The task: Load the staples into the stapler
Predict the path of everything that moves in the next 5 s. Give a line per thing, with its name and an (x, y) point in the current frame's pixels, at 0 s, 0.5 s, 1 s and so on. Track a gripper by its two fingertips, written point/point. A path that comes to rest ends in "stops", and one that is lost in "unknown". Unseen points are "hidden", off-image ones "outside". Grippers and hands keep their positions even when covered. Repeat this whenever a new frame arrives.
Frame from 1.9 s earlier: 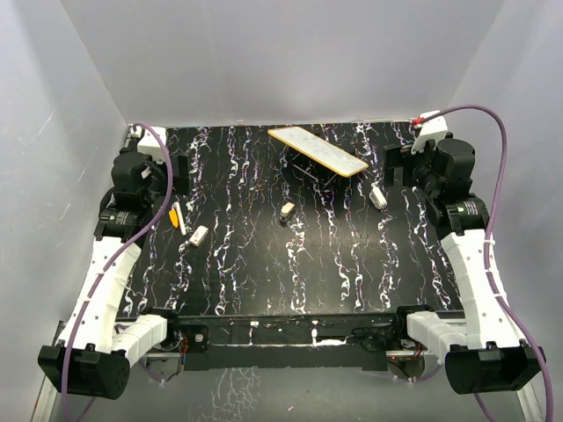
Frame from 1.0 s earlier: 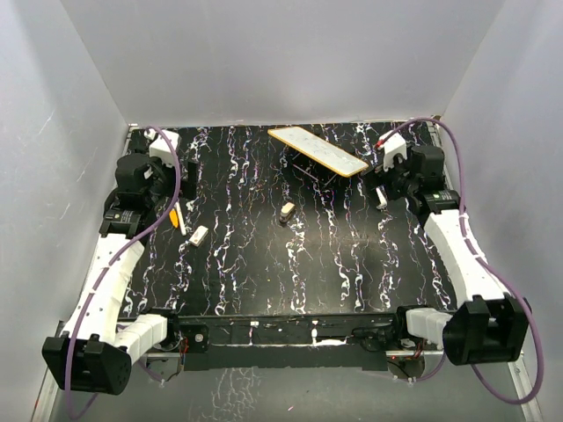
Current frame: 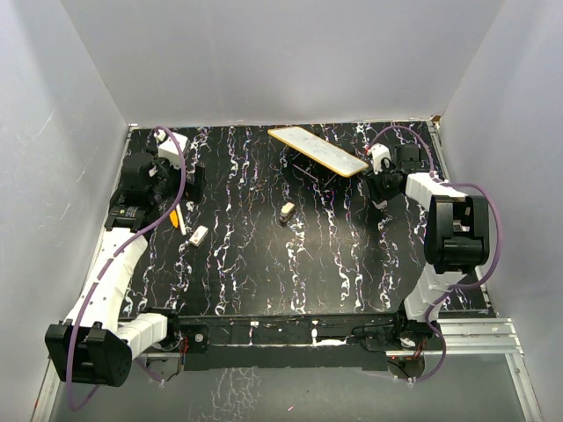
white stapler: (377, 197) (375, 202) (315, 208) (290, 208) (287, 205) (284, 204) (281, 205) (280, 205) (281, 206) (291, 211) (290, 211)
robot's left gripper: (178, 170)/(207, 181) (185, 171)/(212, 184) (259, 193)/(267, 216) (281, 202)/(283, 221) (283, 205)/(284, 220) (283, 211)/(283, 217) (281, 212)/(282, 218) (280, 212)/(281, 217) (280, 212)/(280, 218) (278, 208)/(279, 214) (275, 209)/(276, 214)
robot's right gripper: (371, 197)/(380, 192) (371, 199)/(375, 196) (306, 216)/(307, 211) (286, 205)/(285, 199) (283, 206)/(282, 200) (282, 208)/(281, 202) (282, 214)/(279, 197) (276, 214)/(274, 201) (281, 206)/(281, 201) (304, 214)/(305, 208) (310, 225)/(314, 204)

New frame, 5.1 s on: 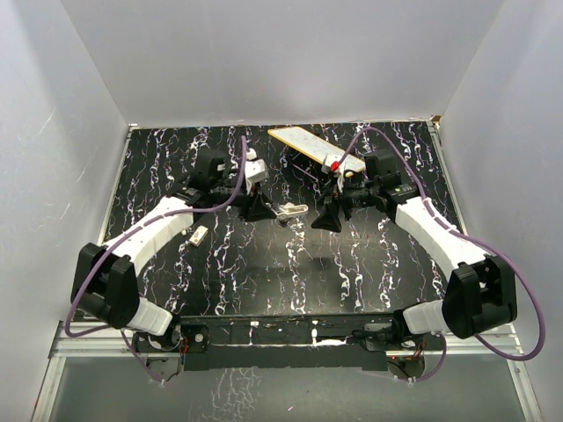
white stapler: (289, 211) (313, 243) (316, 241) (311, 242) stops
robot's left gripper: (276, 210)/(277, 216) (304, 239)/(305, 244) (307, 241)/(310, 251) (296, 228)/(303, 252) (271, 215)/(285, 234) (283, 211)/(290, 220) (284, 221)/(286, 225) (291, 210)/(291, 216) (293, 219)/(292, 225) stops
robot's right gripper: (311, 224)/(317, 203) (362, 195)/(382, 182) (361, 203)/(381, 191) (359, 205)/(377, 193) (358, 206)/(375, 193) (358, 207)/(375, 194) (350, 209)/(364, 196) (305, 220)/(306, 200) (292, 218)/(291, 202) (295, 224)/(295, 208) (297, 223)/(297, 217)

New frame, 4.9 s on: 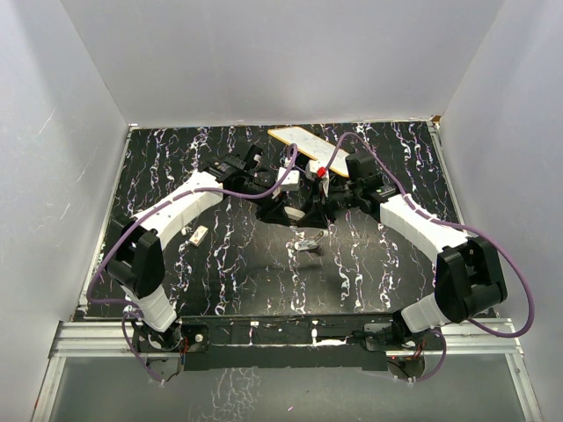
beige and brown stapler: (294, 214) (294, 201) (294, 188) (294, 186) (294, 190) (291, 195) (290, 200) (294, 205) (298, 207) (294, 208) (293, 213)
robot's left gripper: (292, 218)/(291, 224) (285, 194)/(286, 213) (283, 189)/(285, 206) (292, 189)/(292, 200) (292, 198)/(292, 202) (288, 204)/(288, 208) (289, 206)/(290, 211) (290, 208)/(291, 213) (286, 206)/(287, 211) (281, 209)/(282, 213) (278, 209)/(279, 214)
robot's right gripper: (297, 224)/(297, 215) (300, 213)/(301, 207) (300, 195)/(300, 190) (297, 197)/(297, 192) (297, 200)/(297, 194) (289, 199)/(291, 180) (284, 197)/(285, 192) (299, 200)/(300, 195) (312, 211)/(313, 205) (315, 216)/(317, 208) (320, 215)/(325, 204)

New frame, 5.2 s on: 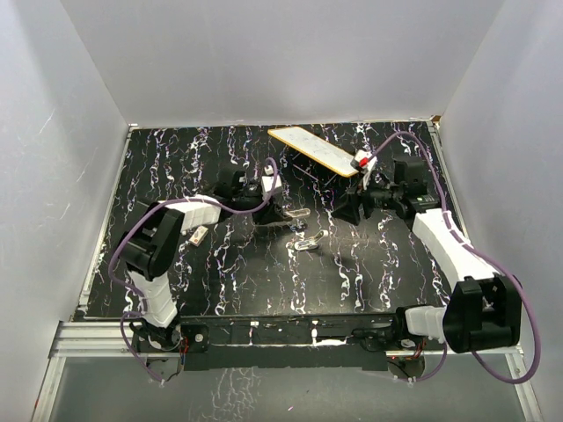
small white staple box: (199, 236) (199, 236) (199, 236) (199, 236) (199, 236) (203, 237) (222, 234) (244, 224) (227, 236) (218, 245) hidden
robot's left gripper: (283, 213)/(284, 218) (290, 221)/(291, 226) (285, 221)/(290, 239) (246, 183)/(262, 202) (191, 226)/(211, 239) (196, 237)/(205, 242) (221, 244)/(224, 249) (245, 218)/(247, 225) (242, 224)/(244, 231) (231, 230)/(240, 250) (214, 239)/(226, 253)
robot's right gripper: (331, 213)/(339, 200) (340, 219)/(349, 206) (341, 219)/(350, 206) (341, 212)/(351, 199) (341, 210)/(351, 195) (340, 212)/(351, 197) (322, 220)/(329, 204) (277, 220)/(282, 213) (258, 220)/(262, 216) (276, 213)/(281, 207) (278, 215)/(282, 207)

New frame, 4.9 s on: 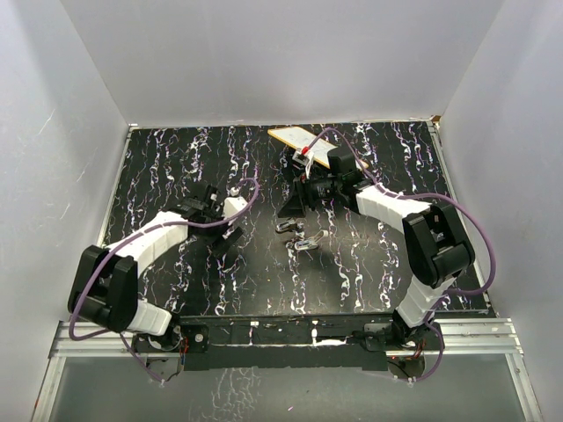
robot's left gripper: (214, 233)/(228, 251) (215, 244)/(222, 250) (216, 247)/(220, 252) (222, 244)/(225, 248) (222, 244)/(225, 249) (223, 245)/(226, 249) (221, 249)/(225, 255) (221, 249)/(225, 254) (221, 248)/(224, 254) (218, 250)/(221, 256) (213, 248)/(223, 265)
robot's right gripper: (278, 214)/(283, 206) (268, 214)/(272, 208) (245, 230)/(250, 227) (233, 237)/(238, 236) (231, 236)/(234, 236) (229, 238)/(230, 238) (232, 239)/(232, 238) (235, 238)/(236, 238) (242, 232)/(242, 232) (248, 229)/(249, 229) (247, 228)/(251, 225)

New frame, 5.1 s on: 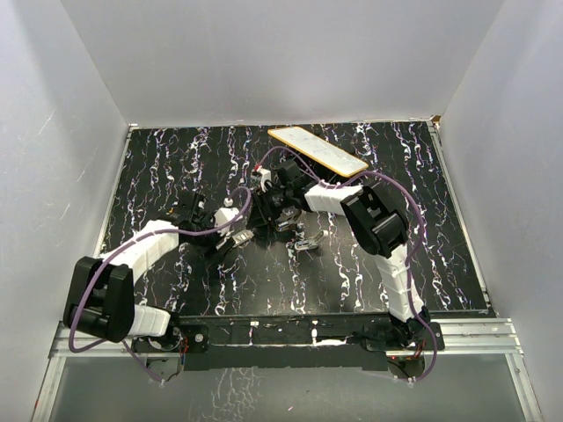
robot's left gripper: (214, 245)/(224, 262) (229, 221)/(233, 235) (236, 223)/(233, 233) (242, 232)/(239, 238) (241, 233)/(239, 238) (243, 236)/(240, 240) (241, 238)/(239, 242) (241, 239)/(239, 241) (241, 237)/(240, 238) (240, 238)/(240, 238) (249, 237)/(249, 238)
robot's right gripper: (247, 226)/(252, 223) (266, 204)/(269, 201) (314, 207)/(316, 203) (327, 213)/(328, 208) (330, 210)/(331, 205) stops

